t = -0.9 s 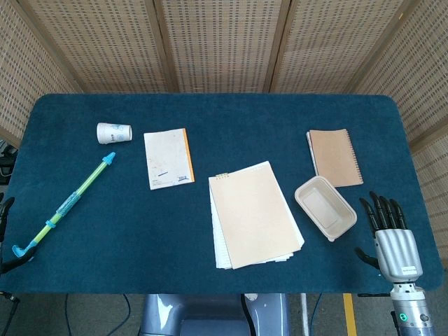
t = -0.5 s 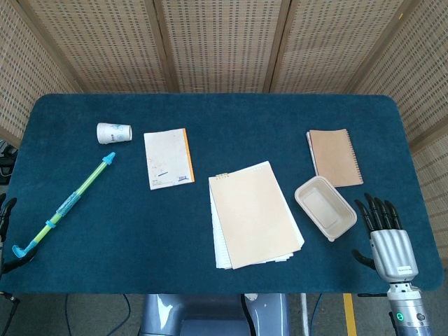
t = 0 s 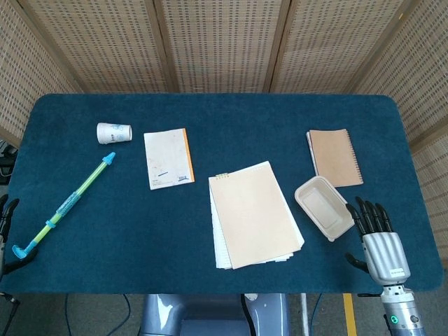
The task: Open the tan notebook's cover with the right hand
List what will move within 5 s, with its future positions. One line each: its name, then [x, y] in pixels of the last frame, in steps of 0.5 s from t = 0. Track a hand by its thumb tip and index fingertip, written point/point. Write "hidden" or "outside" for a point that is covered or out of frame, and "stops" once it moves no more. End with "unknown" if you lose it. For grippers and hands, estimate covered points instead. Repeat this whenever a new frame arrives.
right robot hand: [346, 254]/[346, 204] [323, 260]/[318, 211] [288, 265]/[279, 220] [280, 267]/[270, 225] [279, 265]/[270, 225] [277, 263]/[270, 224] [277, 260]/[270, 223] [278, 255]/[269, 223] [279, 254]/[269, 223] [273, 250]/[262, 219] [268, 243]/[255, 210]

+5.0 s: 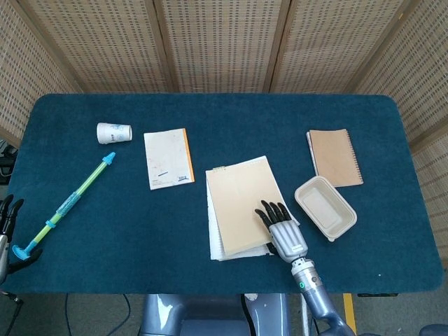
large tan notebook with lined pages: [249, 209] [244, 204] [243, 213] [250, 234] [256, 254] [255, 256] [253, 252] [250, 241] [250, 225] [250, 215] [249, 212]
right robot hand: [268, 243]/[255, 210] [260, 237]/[247, 211] [258, 237]/[249, 224] [270, 256]/[261, 244] [279, 278]/[268, 265] [278, 270]/[266, 258] [275, 240]/[265, 231] [273, 194]/[266, 186] [269, 161]/[263, 154] [265, 144]/[260, 136] [260, 139]/[255, 131]

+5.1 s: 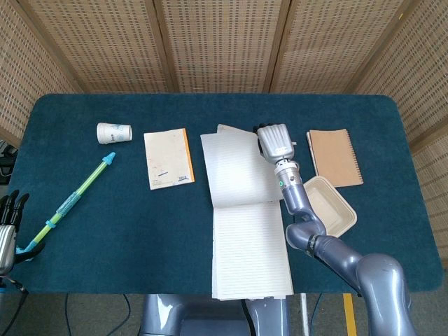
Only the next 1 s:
right robot hand: [258, 139]/[254, 131] [258, 149]/[250, 122] [260, 158]/[249, 117]

